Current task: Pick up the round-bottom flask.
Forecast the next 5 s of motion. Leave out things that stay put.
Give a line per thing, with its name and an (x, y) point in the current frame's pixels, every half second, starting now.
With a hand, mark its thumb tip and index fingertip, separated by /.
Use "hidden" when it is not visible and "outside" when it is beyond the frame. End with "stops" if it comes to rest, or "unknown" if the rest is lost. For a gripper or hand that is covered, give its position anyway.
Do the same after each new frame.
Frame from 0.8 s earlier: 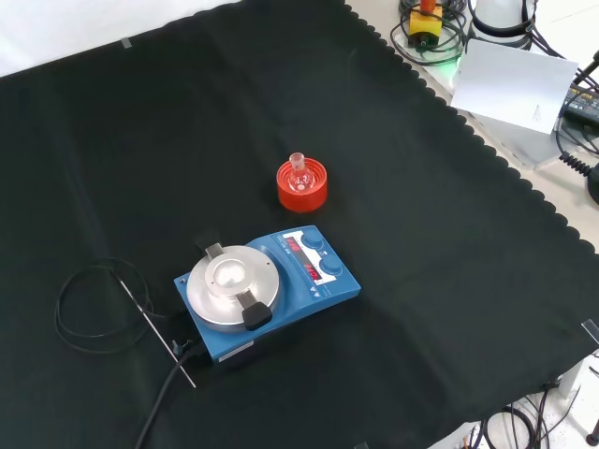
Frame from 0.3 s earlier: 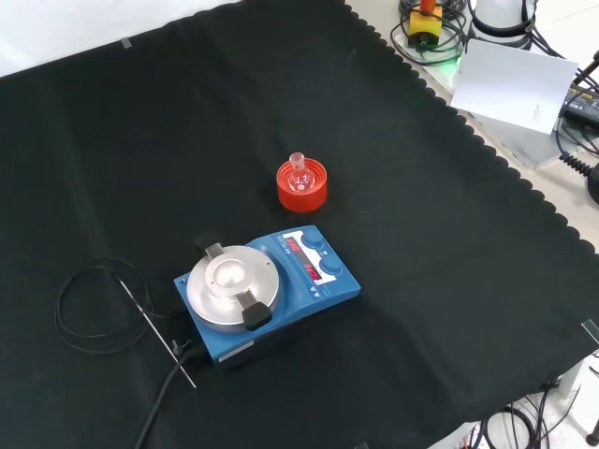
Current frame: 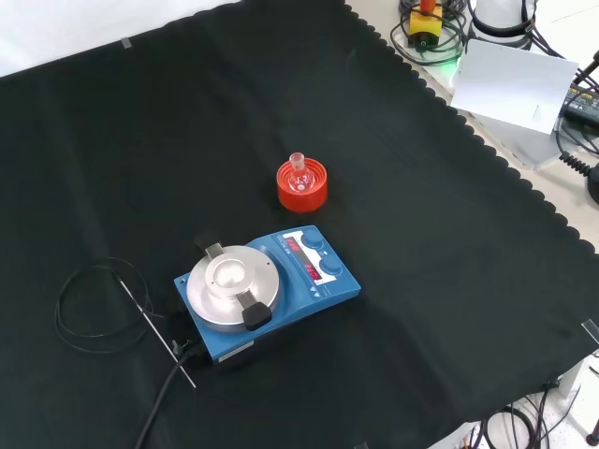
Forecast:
white five-fingered robot hand: outside outside (296, 16)/(256, 11) (294, 71)/(249, 65) (299, 108)/(256, 106) (311, 129)/(271, 130) (313, 137)/(271, 138) (319, 160)/(277, 162) (317, 162)/(279, 164) (314, 164)/(280, 166) (312, 166)/(282, 167)

